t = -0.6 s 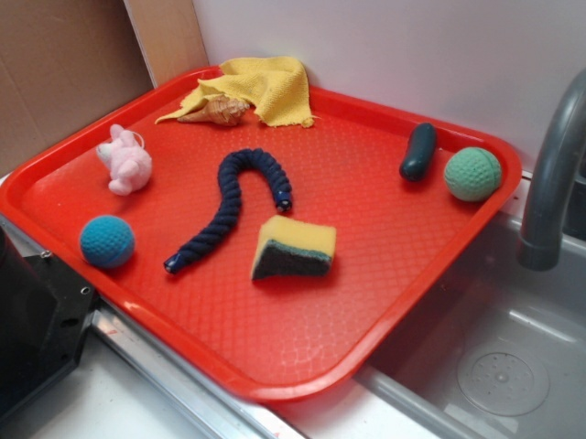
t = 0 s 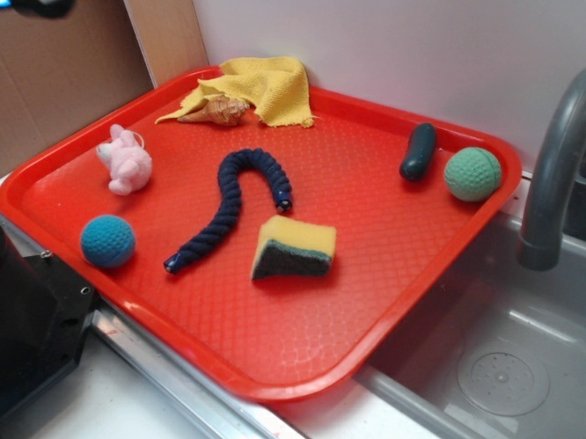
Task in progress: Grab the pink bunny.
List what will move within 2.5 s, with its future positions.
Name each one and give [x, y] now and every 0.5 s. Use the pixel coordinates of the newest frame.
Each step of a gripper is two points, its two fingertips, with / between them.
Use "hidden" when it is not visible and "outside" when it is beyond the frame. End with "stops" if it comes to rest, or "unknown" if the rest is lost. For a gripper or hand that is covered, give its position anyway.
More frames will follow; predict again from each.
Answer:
pink plush bunny: [125, 162] [125, 162] [125, 162] [116, 162] [77, 102] [39, 5]
robot's right gripper: outside [49, 64]/[116, 50] [93, 133]/[157, 122] [116, 168]/[166, 162] [97, 108]/[139, 110] outside

